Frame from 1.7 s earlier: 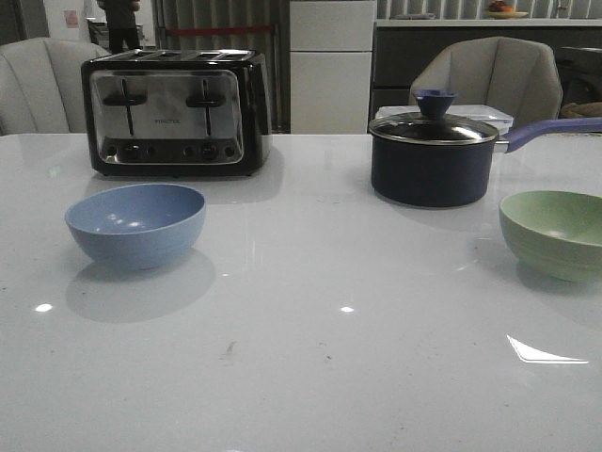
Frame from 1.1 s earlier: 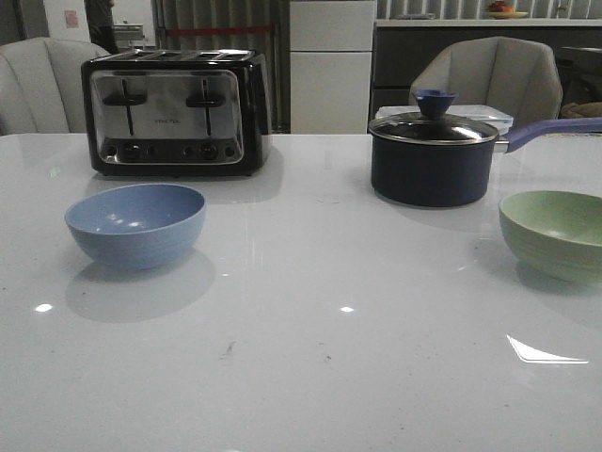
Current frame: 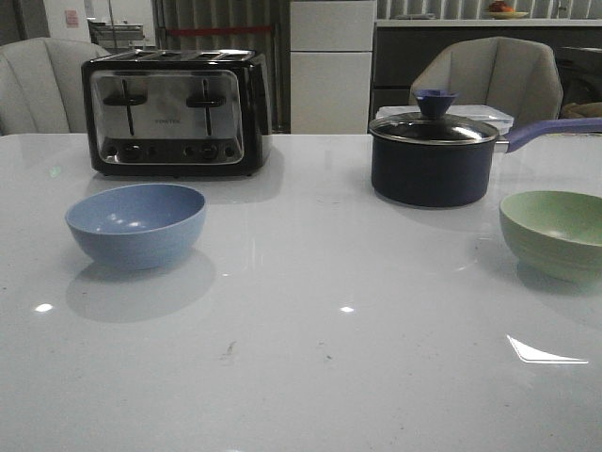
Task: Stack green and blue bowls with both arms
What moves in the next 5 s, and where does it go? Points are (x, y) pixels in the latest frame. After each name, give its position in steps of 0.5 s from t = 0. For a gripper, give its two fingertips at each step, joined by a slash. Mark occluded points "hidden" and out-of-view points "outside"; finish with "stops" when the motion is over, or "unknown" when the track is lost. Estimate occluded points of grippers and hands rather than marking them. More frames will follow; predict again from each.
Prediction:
green bowl: (568, 235) (568, 235) (568, 235) (568, 235) (568, 235) (569, 235) (521, 207) (415, 211) (325, 265) (324, 276) (324, 276)
robot's right gripper: outside outside outside outside outside outside outside (425, 202)/(443, 201) (371, 276)/(389, 274) (356, 216)/(397, 213) (461, 108)/(510, 103)

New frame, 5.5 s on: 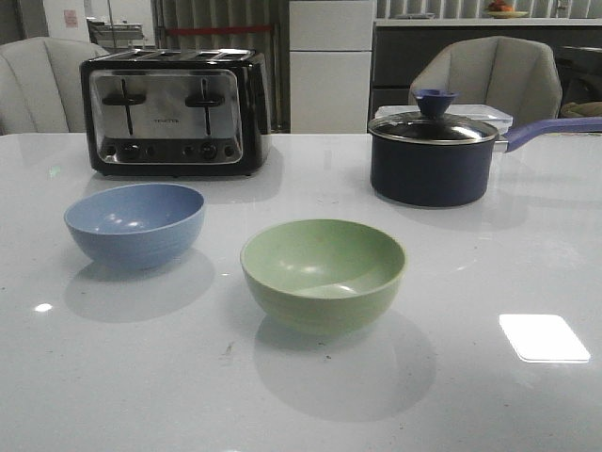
blue bowl: (135, 226) (135, 226) (135, 226) (135, 226) (137, 226) (149, 190) (224, 135) (317, 163) (327, 252) stops
robot's left gripper: outside outside outside/(14, 153) (60, 216)/(106, 221) (83, 227)/(106, 229) (86, 215)/(98, 216) (159, 99)/(171, 99) (258, 149)/(270, 150) (267, 233)/(281, 236) (240, 170)/(278, 176) (101, 79)/(144, 82)

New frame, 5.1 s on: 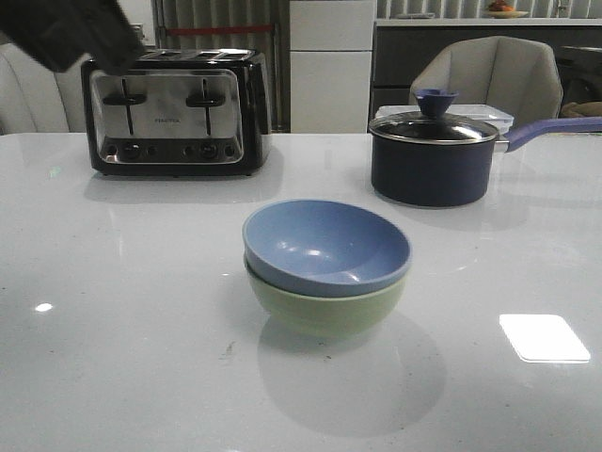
robot's left gripper: (67, 75)/(109, 78) outside outside outside outside outside outside outside outside stops

